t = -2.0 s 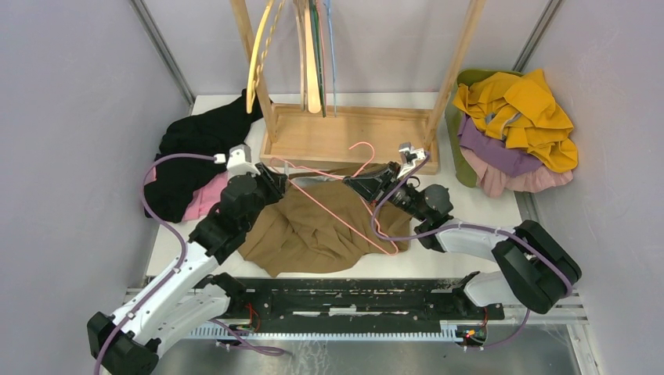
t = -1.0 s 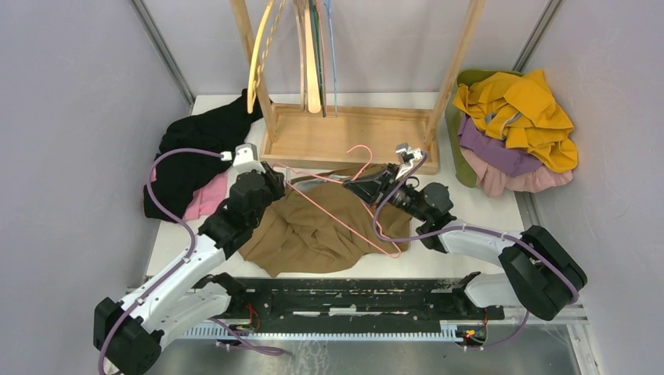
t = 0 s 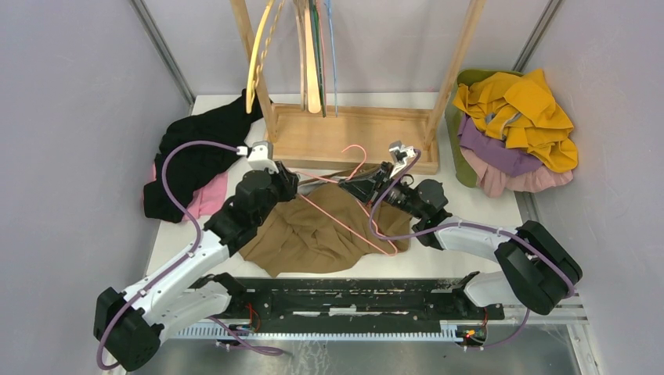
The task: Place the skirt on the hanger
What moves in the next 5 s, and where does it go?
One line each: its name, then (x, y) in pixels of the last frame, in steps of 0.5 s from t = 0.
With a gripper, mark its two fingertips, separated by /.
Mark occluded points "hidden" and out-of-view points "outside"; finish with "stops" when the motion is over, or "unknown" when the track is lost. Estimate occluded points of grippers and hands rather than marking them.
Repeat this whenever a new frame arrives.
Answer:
pink wire hanger: (338, 198) (336, 200) (335, 202) (335, 202) (333, 202) (330, 203) (329, 206) (328, 209) (328, 212) stops
robot's left gripper: (293, 176)/(298, 175) (275, 171)/(287, 169) (297, 183)/(313, 180) (306, 187)/(322, 180) (313, 192)/(327, 181) (309, 189)/(322, 181) (311, 188)/(326, 189) (319, 190)/(335, 194) (315, 179)/(332, 183) stops
robot's right gripper: (338, 183)/(338, 183) (336, 190)/(336, 190) (333, 189)/(333, 189) (334, 188)/(334, 188) (330, 189)/(330, 189) (326, 188)/(326, 188) (323, 190)/(323, 190) (322, 194)/(322, 194) (322, 201)/(322, 201) stops

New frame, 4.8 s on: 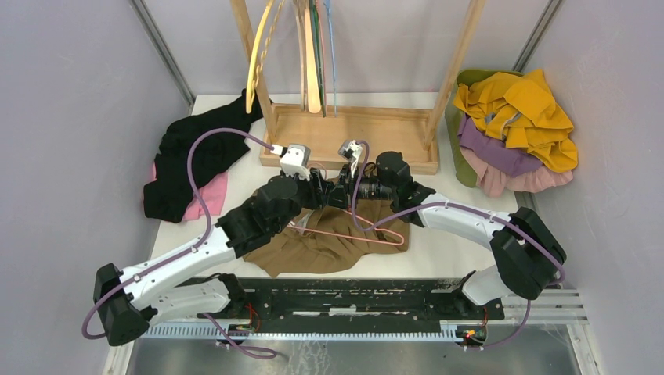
pink wire hanger: (327, 214) (325, 218) (323, 218) (319, 216) (314, 211) (312, 208) stops
robot's left gripper: (318, 180)/(332, 182) (327, 183)/(329, 183) (324, 182)/(324, 182) (318, 179)/(318, 179) (311, 174)/(311, 174) (309, 171)/(309, 171) stops
robot's right gripper: (319, 202)/(319, 202) (318, 202)/(318, 202) (316, 203)/(317, 202) (322, 205)/(327, 198) (369, 171)/(375, 169) (367, 179)/(377, 178) (364, 178)/(375, 177) (358, 174)/(371, 173) (350, 177)/(362, 175) stops

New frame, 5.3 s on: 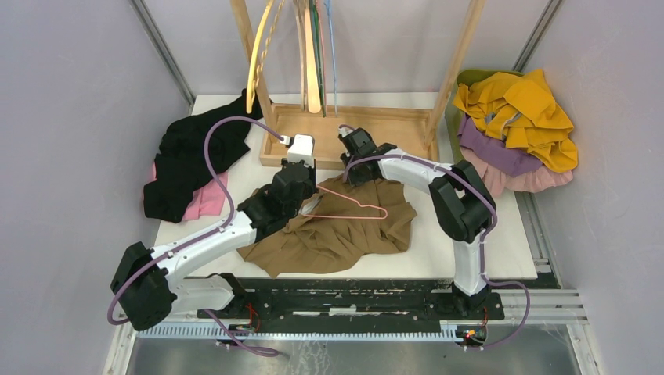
brown skirt: (328, 224) (329, 229) (331, 236) (330, 236) (330, 234) (331, 222) (332, 210) (337, 217) stops
pink wire hanger: (311, 203) (310, 202) (307, 198) (305, 191) (301, 182) (296, 166) (291, 151) (314, 196) (315, 219) stops
robot's left gripper: (312, 166)/(312, 166) (310, 165)/(310, 165) (305, 161)/(305, 161) (301, 154)/(301, 154) (297, 150)/(297, 150) (293, 146)/(293, 146) (284, 128)/(284, 128) (329, 189)/(329, 189) (321, 193)/(321, 193) (319, 188)/(319, 188) (319, 187)/(319, 187)
robot's right gripper: (354, 181)/(359, 180) (364, 191)/(364, 191) (380, 201)/(380, 201) (381, 205)/(381, 205) (383, 198)/(383, 198) (374, 175)/(374, 175) (370, 149)/(370, 149) (393, 214)/(393, 214) (393, 216)/(398, 216) (394, 218)/(395, 218) (389, 225)/(391, 224)

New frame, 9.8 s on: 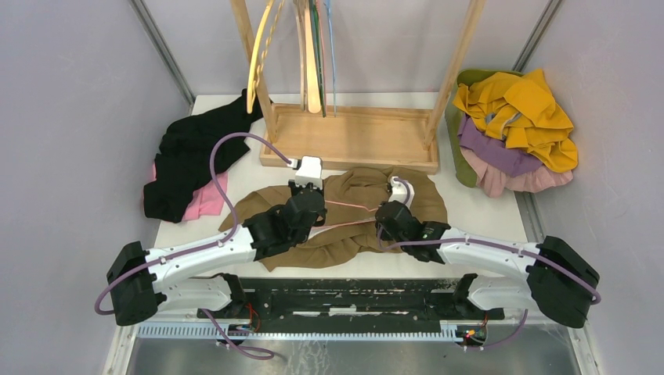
pink wire hanger: (314, 215) (314, 215) (313, 215) (312, 215) (312, 216) (311, 217) (310, 215) (308, 212) (308, 212) (308, 205) (308, 201)
robot's left gripper: (318, 184)/(318, 184) (318, 183)/(318, 183) (317, 183)/(317, 183) (315, 182)/(315, 182) (313, 183)/(313, 183) (311, 184)/(311, 184) (308, 185)/(308, 185) (309, 181)/(309, 181) (308, 182)/(308, 182) (303, 178)/(303, 178) (303, 177)/(303, 177)
robot's right gripper: (378, 223)/(382, 223) (377, 221)/(381, 221) (378, 221)/(378, 221) (381, 220)/(381, 220) (396, 215)/(396, 215) (394, 213)/(394, 213) (391, 210)/(391, 210) (386, 208)/(386, 208) (383, 201)/(383, 201) (379, 198)/(379, 198) (376, 192)/(376, 192)

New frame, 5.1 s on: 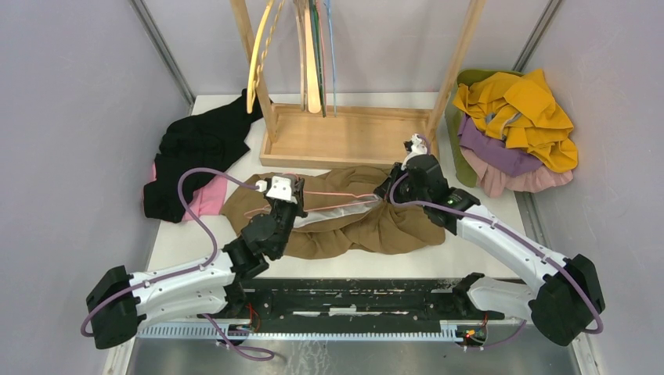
brown skirt: (334, 212) (335, 212) (335, 212) (337, 213) (341, 217) (345, 218) (350, 219) (354, 220) (359, 221) (362, 226) (367, 231)
pink wire hanger: (308, 201) (307, 198) (305, 196) (306, 190) (308, 184) (309, 179) (313, 175) (323, 173) (332, 172) (341, 177) (345, 178)
robot's left gripper: (303, 178)/(303, 178) (303, 176)/(303, 176) (302, 173)/(302, 173) (302, 164)/(302, 164) (302, 160)/(302, 160) (307, 148)/(307, 148) (306, 148)/(306, 148) (313, 141)/(313, 141) (336, 144)/(336, 144) (349, 146)/(349, 146) (355, 146)/(355, 146)
robot's right gripper: (376, 190)/(376, 190) (371, 187)/(371, 187) (369, 187)/(369, 187) (370, 183)/(370, 183) (374, 182)/(374, 182) (368, 172)/(368, 172) (359, 173)/(360, 173) (371, 168)/(381, 165) (374, 164)/(385, 156) (351, 169)/(361, 159) (342, 166)/(352, 157)

